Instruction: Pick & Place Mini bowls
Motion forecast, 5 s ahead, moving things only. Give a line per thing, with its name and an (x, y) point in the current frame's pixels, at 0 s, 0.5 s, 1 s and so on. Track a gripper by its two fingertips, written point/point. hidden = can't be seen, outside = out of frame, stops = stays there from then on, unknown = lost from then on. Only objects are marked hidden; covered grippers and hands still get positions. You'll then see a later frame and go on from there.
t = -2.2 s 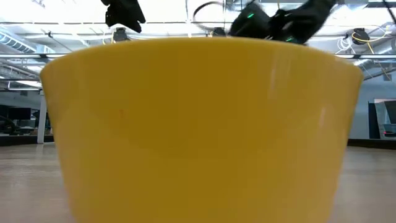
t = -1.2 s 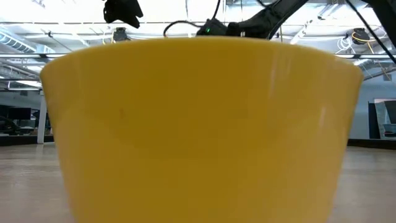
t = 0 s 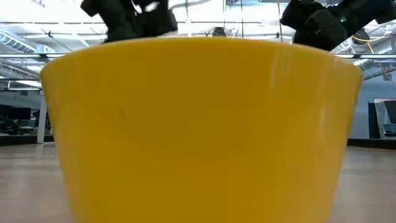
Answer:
robot's left gripper: (174, 88)/(167, 89) (176, 128)/(170, 134) (181, 119)/(181, 120) (182, 47)/(182, 48) (159, 61)/(159, 61) (159, 69)/(160, 69) (160, 75)/(160, 76) (157, 73)/(160, 74) (166, 59)/(171, 52) (171, 44)/(173, 36) (171, 41)/(173, 33)
robot's right gripper: (270, 69)/(269, 72) (273, 66)/(270, 71) (273, 67)/(271, 71) (275, 70)/(273, 74) (274, 69)/(272, 73) (274, 69)/(272, 73) (275, 69)/(272, 73) (275, 70)/(273, 74) (284, 60)/(282, 68) outside outside

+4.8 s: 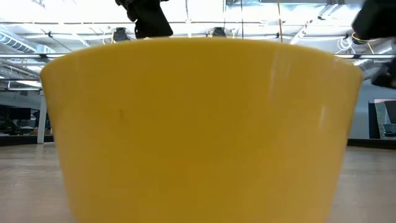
robot's left gripper: (171, 41)/(172, 32) (172, 42)/(173, 34) (172, 41)/(173, 35) (171, 41)/(172, 36) (160, 50)/(161, 45) (154, 49)/(154, 43) (153, 48)/(154, 42) (153, 48)/(154, 42) (167, 51)/(163, 47) (187, 62)/(183, 57) (205, 110)/(190, 115)
robot's right gripper: outside outside outside (313, 123)/(313, 123) (222, 126)/(222, 127) (212, 124)/(212, 125) (208, 120)/(208, 121) (204, 114)/(204, 117) (222, 76)/(221, 83) (257, 59)/(253, 69) (269, 79)/(266, 86)

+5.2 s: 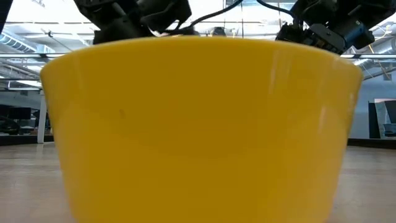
robot's left gripper: (210, 116)/(203, 125) (198, 125)/(198, 125) (191, 47)/(191, 47) (162, 53)/(162, 53) (155, 67)/(155, 67) (157, 75)/(158, 75) (159, 74)/(160, 75) (155, 70)/(159, 70) (164, 36)/(166, 29) (162, 51)/(160, 37) (165, 94)/(163, 75)
robot's right gripper: (273, 84)/(269, 91) (271, 82)/(268, 90) (268, 79)/(265, 87) (266, 76)/(263, 84) (266, 76)/(263, 84) (266, 76)/(263, 84) (266, 76)/(263, 84) (266, 76)/(263, 84) (266, 76)/(263, 84) (266, 76)/(263, 83) (265, 73)/(261, 81)

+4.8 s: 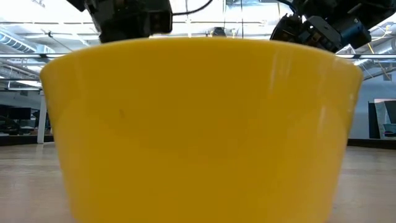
yellow mini bowl: (201, 139) (201, 139) (201, 139) (185, 122) (164, 98) (130, 115) (153, 49) (148, 52) (120, 64) (113, 75) (113, 77)
robot's left gripper: (161, 82)/(159, 68) (174, 102)/(172, 77) (177, 113)/(176, 85) (171, 122)/(170, 99) (162, 145)/(158, 125) (170, 133)/(169, 132) (176, 63)/(176, 63) (148, 46)/(148, 46) (116, 57)/(117, 57) (109, 60)/(110, 60) (103, 44)/(104, 44)
robot's right gripper: (265, 74)/(261, 82) (263, 72)/(260, 79) (264, 72)/(260, 80) (264, 72)/(260, 80) (264, 72)/(260, 80) (264, 72)/(260, 80) (264, 73)/(261, 81) (264, 72)/(259, 79) (264, 73)/(259, 78) (264, 73)/(259, 78) (265, 58)/(259, 64)

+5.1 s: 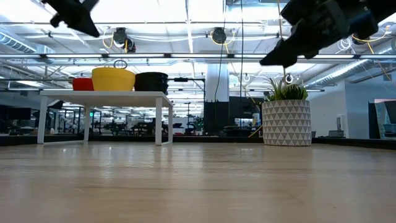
robot's left gripper: (99, 37)/(100, 37) (77, 8)/(77, 7) (62, 12)/(63, 11) (88, 29)/(88, 28) (103, 42)/(103, 41) (106, 51)/(106, 49) (108, 69)/(108, 68) stops
robot's right gripper: (267, 50)/(261, 56) (280, 38)/(276, 43) (288, 36)/(283, 42) (290, 51)/(286, 56) (295, 53)/(291, 59) (295, 58)/(291, 63) (295, 62)/(291, 67) (296, 69)/(293, 73) stops

